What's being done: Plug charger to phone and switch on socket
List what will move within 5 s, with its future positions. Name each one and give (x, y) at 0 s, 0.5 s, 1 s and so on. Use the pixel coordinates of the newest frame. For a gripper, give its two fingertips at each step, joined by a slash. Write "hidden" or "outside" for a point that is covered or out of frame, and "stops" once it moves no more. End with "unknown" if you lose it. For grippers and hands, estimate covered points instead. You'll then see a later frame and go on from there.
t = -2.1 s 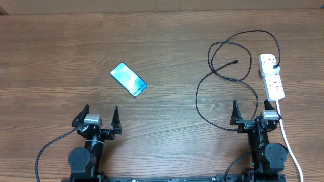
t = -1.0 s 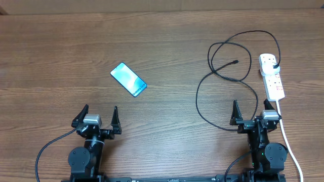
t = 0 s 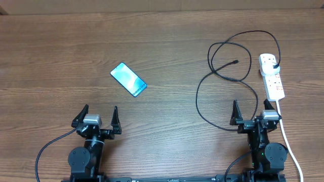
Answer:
robot's left gripper: (88, 106)/(115, 107) (88, 106)/(115, 107) (87, 107)/(114, 107) (87, 107)/(114, 107) (87, 106)/(114, 107) (81, 101)/(109, 101) (69, 97)/(101, 98) (73, 67)/(106, 70) (95, 57)/(122, 59) (106, 75)/(129, 72) (103, 75)/(127, 62)

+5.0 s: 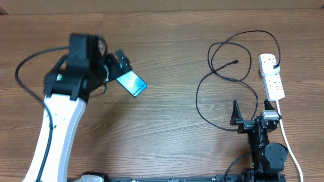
blue-screen smartphone: (129, 79) (129, 79) (129, 79) (129, 79) (129, 79) (129, 79) (128, 81) (127, 83) (129, 87) (145, 82) (156, 79)
robot's left gripper: (103, 75)/(127, 62) (114, 75)/(134, 59) (120, 81)/(138, 67) (121, 76)/(138, 61) (121, 83)/(139, 69) (119, 84)/(137, 71) (118, 88)/(136, 75) (120, 87)/(134, 78) (122, 91)/(137, 83) (141, 87)/(155, 76) (152, 84)/(163, 72)

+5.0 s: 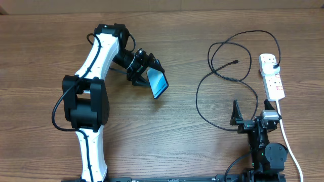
blue-screen smartphone: (156, 79) (165, 73) (165, 72) (172, 73) (173, 73) (173, 73) (173, 72) (172, 71) (173, 71) (173, 73) (173, 76)
robot's left gripper: (152, 84)/(163, 72) (161, 78)/(169, 63) (163, 77)/(170, 61) (168, 79)/(176, 64) (170, 79)/(178, 63) (170, 78)/(178, 63) (170, 78)/(178, 63) (170, 78)/(178, 63) (171, 78)/(178, 62) (170, 78)/(178, 62) (167, 81)/(178, 61)
robot's right gripper: (237, 101)/(265, 100) (235, 101)/(261, 101) (230, 103)/(239, 101) (229, 92)/(245, 94) (207, 78)/(219, 71) (166, 86)/(187, 83) (166, 76)/(178, 75) (168, 75)/(176, 75) (170, 76)/(175, 76) (173, 76)/(175, 76) (174, 75)/(176, 75)

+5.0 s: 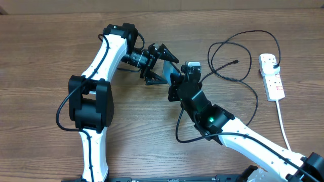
blue-screen smartphone: (173, 76) (174, 86) (181, 76) (180, 69) (179, 68) (177, 74) (177, 71) (177, 72) (171, 70) (161, 63) (155, 61)
robot's left gripper: (167, 81)/(178, 61) (151, 76)/(161, 55) (109, 75)/(126, 59) (115, 94)/(141, 80) (144, 91)/(163, 70) (163, 84)/(175, 65) (176, 78)/(182, 69) (172, 79)/(178, 72) (170, 73)/(172, 70) (158, 65)/(158, 65) (146, 54)/(146, 54)
robot's right gripper: (174, 75)/(176, 75) (179, 76)/(179, 76) (197, 64)/(197, 64) (195, 62)/(195, 62) (194, 64)/(194, 64) (189, 72)/(189, 72) (189, 72)/(189, 72) (187, 74)/(187, 74) (185, 75)/(185, 75) (178, 76)/(178, 82) (185, 68)/(193, 88)

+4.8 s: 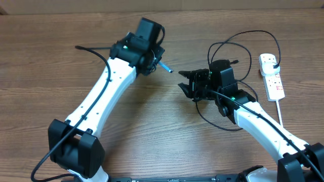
blue-screen smartphone: (154, 58) (156, 65) (160, 71) (166, 74) (172, 77) (177, 67) (180, 53) (180, 53) (180, 53) (182, 53) (185, 52)
black charger cable plug: (235, 62) hidden hidden hidden hidden hidden (219, 81) (208, 86) (197, 91) (191, 85) (187, 75)
robot's left gripper: (153, 58)/(153, 58) (148, 58)/(148, 58) (166, 73)/(166, 73) (172, 75)/(172, 75) (172, 75)/(172, 75) (176, 67)/(176, 66) (178, 50)/(178, 50) (178, 50)/(178, 50) (178, 50)/(178, 50) (179, 49)/(179, 49) (182, 49)/(182, 49)
robot's right gripper: (181, 74)/(181, 83) (192, 72)/(208, 86) (221, 61)/(234, 71) (222, 62)/(232, 69) (227, 63)/(227, 64) (233, 52)/(233, 52) (213, 99)/(213, 99) (197, 101)/(197, 101) (196, 103)/(196, 103) (192, 96)/(192, 96) (188, 87)/(188, 87)

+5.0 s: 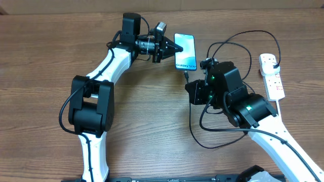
robot's right gripper: (188, 87)/(188, 87) (190, 84)/(190, 84) (190, 84)/(190, 84) (190, 84)/(190, 84) (188, 83)/(188, 83) (188, 83)/(188, 83) (187, 80)/(187, 80) (188, 85)/(188, 85) (187, 86)/(187, 86) (186, 84)/(186, 84) (185, 83)/(185, 83)

